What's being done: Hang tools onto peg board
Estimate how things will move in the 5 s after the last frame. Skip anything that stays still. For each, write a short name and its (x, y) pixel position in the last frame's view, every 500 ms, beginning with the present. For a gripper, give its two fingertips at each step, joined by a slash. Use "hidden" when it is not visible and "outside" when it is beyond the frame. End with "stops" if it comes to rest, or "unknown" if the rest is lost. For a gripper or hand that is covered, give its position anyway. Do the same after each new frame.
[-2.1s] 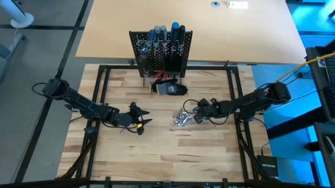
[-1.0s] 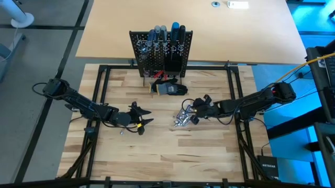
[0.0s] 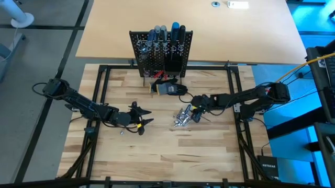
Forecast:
blue T-handle hex key: (194, 113) (194, 113) (192, 110) (188, 104) (183, 98) (181, 94) (181, 94) (181, 93) (181, 93) (182, 93) (179, 94)
robot's left gripper: (152, 113)/(154, 119) (152, 113)/(154, 119) (151, 113)/(153, 119) (153, 112)/(155, 118) (158, 105)/(161, 111) (171, 100)/(175, 106) (176, 94)/(179, 99) (177, 93)/(181, 98) (176, 91)/(180, 95) (179, 93)/(179, 94) (179, 95)/(179, 95)
robot's right gripper: (191, 112)/(193, 108) (190, 112)/(192, 109) (190, 111)/(191, 110) (188, 108)/(188, 108) (181, 101)/(181, 101) (181, 94)/(181, 94) (181, 94)/(181, 93) (181, 93)/(181, 93) (180, 94)/(181, 93) stops

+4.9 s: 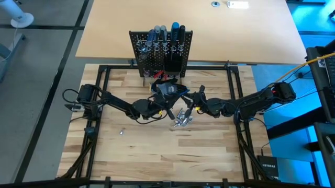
blue T-handle hex key: (182, 95) (171, 93) (170, 93) (172, 92) (174, 91) (171, 91) (165, 88) (161, 78) (161, 73) stops
robot's left gripper: (180, 95)/(180, 95) (167, 94)/(168, 94) (164, 95)/(164, 95) (169, 93)/(169, 93) (173, 90)/(173, 90) (173, 89)/(173, 90) (163, 91)/(163, 91) (161, 76)/(161, 76) (159, 73)/(160, 73) (160, 73)/(160, 73) (157, 69)/(157, 69)
robot's right gripper: (180, 95)/(181, 94) (188, 99)/(192, 93) (188, 109)/(191, 102) stops

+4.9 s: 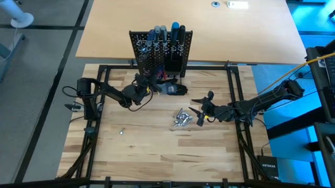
blue T-handle hex key: (160, 72) (161, 68) (162, 66) (162, 65) (161, 64) (161, 72) (165, 91) (166, 98) (169, 96) (169, 98) (169, 100)
robot's left gripper: (157, 70)/(157, 70) (158, 66)/(158, 66) (160, 67)/(160, 67) (156, 65)/(157, 65) (158, 66)/(158, 67) (158, 74)/(158, 74) (161, 92)/(161, 92) (161, 99)/(162, 100) (163, 96)/(163, 97) (164, 99)/(164, 99) (163, 103)/(163, 103)
robot's right gripper: (189, 107)/(192, 100) (189, 107)/(191, 101) (189, 107)/(191, 101) (189, 108)/(192, 101) (189, 108)/(192, 101) (189, 108)/(191, 101) (189, 108)/(191, 102) (185, 111)/(187, 104) (171, 117)/(171, 113) (167, 107)/(167, 106) (170, 104)/(170, 103)

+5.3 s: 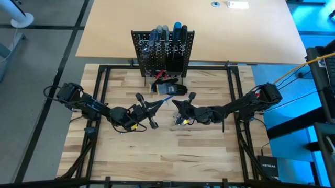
blue T-handle hex key: (168, 99) (169, 91) (166, 81) (165, 71) (164, 62) (164, 61) (164, 60) (165, 61) stops
robot's left gripper: (163, 101)/(163, 102) (166, 93)/(166, 93) (162, 85)/(162, 85) (159, 70)/(159, 70) (161, 64)/(161, 65) (159, 62)/(160, 63) (163, 61)/(163, 62) (165, 64)/(166, 65) stops
robot's right gripper: (173, 101)/(173, 101) (187, 100)/(187, 100) (195, 101)/(195, 101) (195, 101)/(195, 100) (195, 101)/(195, 101) (195, 101)/(195, 101) (194, 101)/(195, 100) (194, 101)/(195, 101) (195, 101)/(195, 101) (195, 101)/(195, 101) (193, 94)/(194, 93)

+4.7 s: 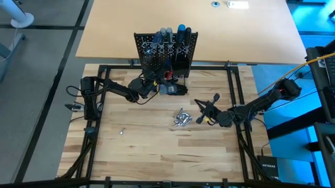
robot's left gripper: (166, 66)/(166, 66) (165, 65)/(165, 65) (165, 65)/(165, 66) (165, 65)/(165, 66) (165, 65)/(165, 65) (167, 69)/(168, 69) (167, 70)/(168, 70) (167, 71)/(168, 71) (169, 74)/(169, 74) (169, 75)/(170, 76) (168, 75)/(171, 78)
robot's right gripper: (195, 100)/(195, 100) (191, 87)/(193, 85) (192, 69)/(196, 64) (189, 64)/(191, 60) (185, 66)/(186, 64) stops

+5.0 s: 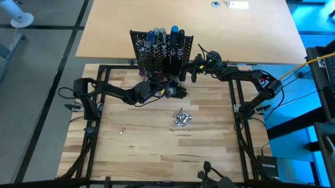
robot's left gripper: (168, 75)/(171, 78) (161, 83)/(164, 87) (152, 98)/(155, 101) (150, 101)/(152, 105) (146, 102)/(149, 106) (147, 102)/(149, 106) (151, 104)/(153, 108) (154, 107)/(156, 111) stops
robot's right gripper: (183, 67)/(184, 65) (183, 67)/(184, 65) (187, 67)/(189, 62) (188, 72)/(190, 66) (187, 68)/(191, 62) (189, 68)/(192, 62) (187, 98)/(187, 91) (180, 113)/(179, 106) (180, 115)/(178, 108) (180, 115)/(178, 110) (178, 110)/(178, 109)

